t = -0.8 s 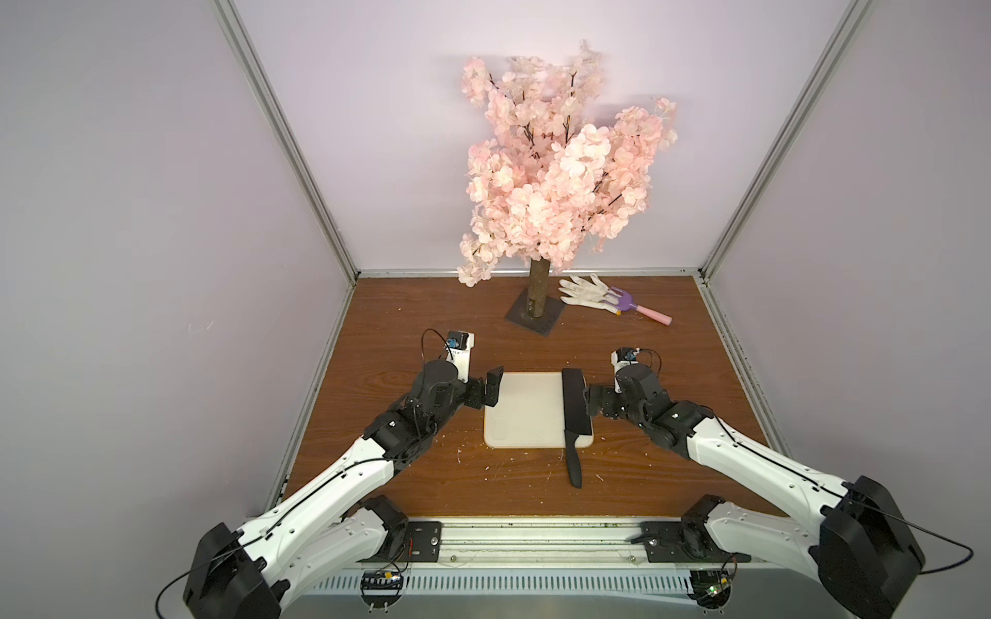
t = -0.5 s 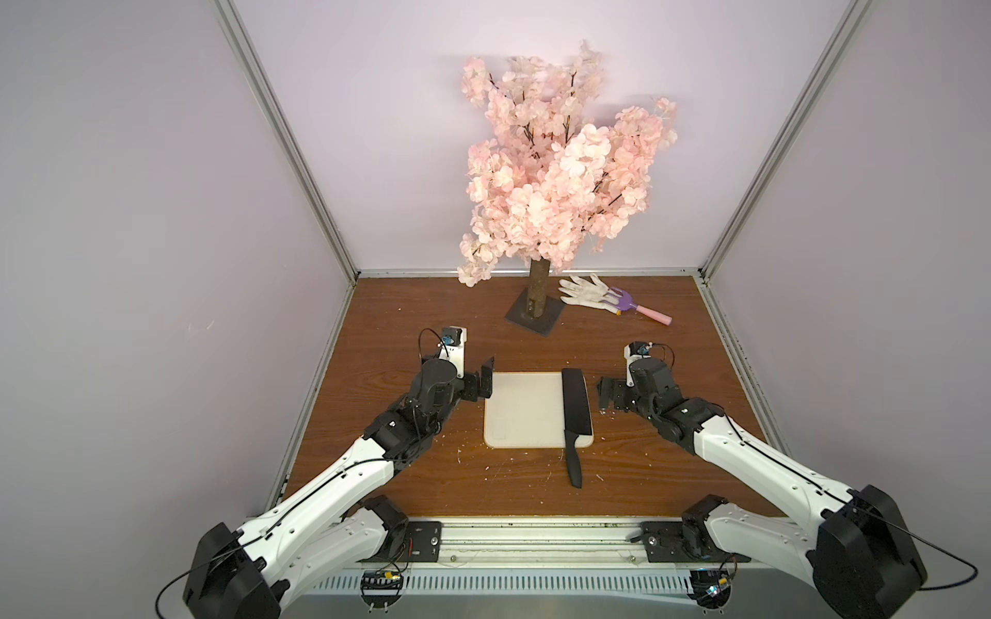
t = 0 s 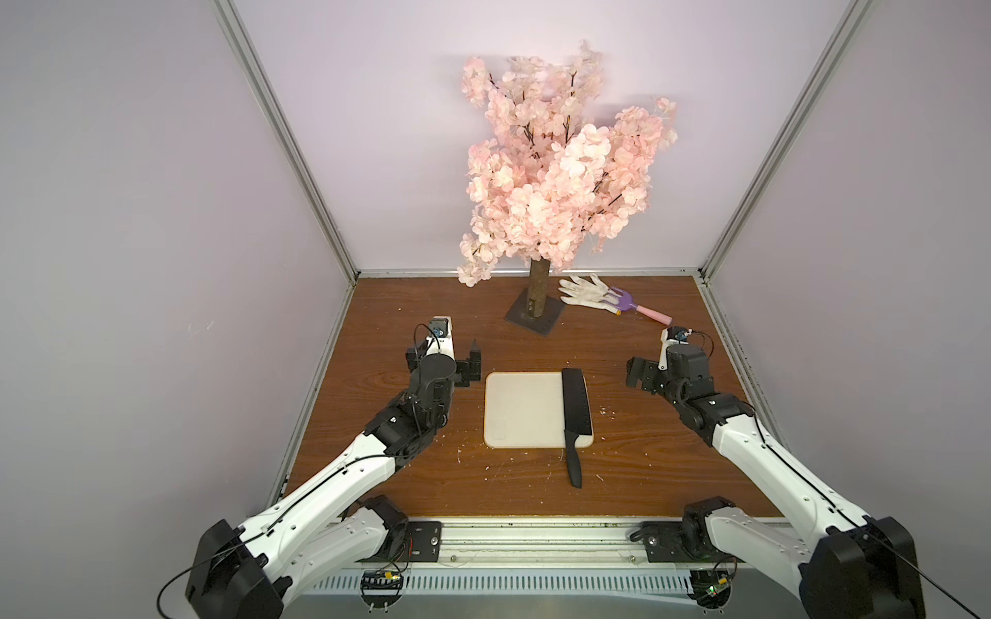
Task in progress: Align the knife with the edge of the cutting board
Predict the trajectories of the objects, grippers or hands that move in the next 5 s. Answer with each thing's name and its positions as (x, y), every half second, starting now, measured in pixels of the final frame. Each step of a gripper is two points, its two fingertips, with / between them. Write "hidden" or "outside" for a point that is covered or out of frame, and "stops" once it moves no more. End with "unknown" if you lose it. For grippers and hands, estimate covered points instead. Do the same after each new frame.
robot's left gripper: (428, 339)/(472, 341) (392, 332)/(436, 323) (366, 352)/(407, 337) (358, 360)/(396, 342) (368, 362)/(406, 348) (386, 354)/(424, 348) (394, 355)/(432, 353) stops
robot's right gripper: (628, 362)/(667, 369) (660, 338)/(700, 351) (677, 343)/(717, 358) (681, 352)/(720, 369) (678, 360)/(717, 376) (675, 357)/(714, 370) (646, 366)/(686, 369) (643, 353)/(684, 355) stops

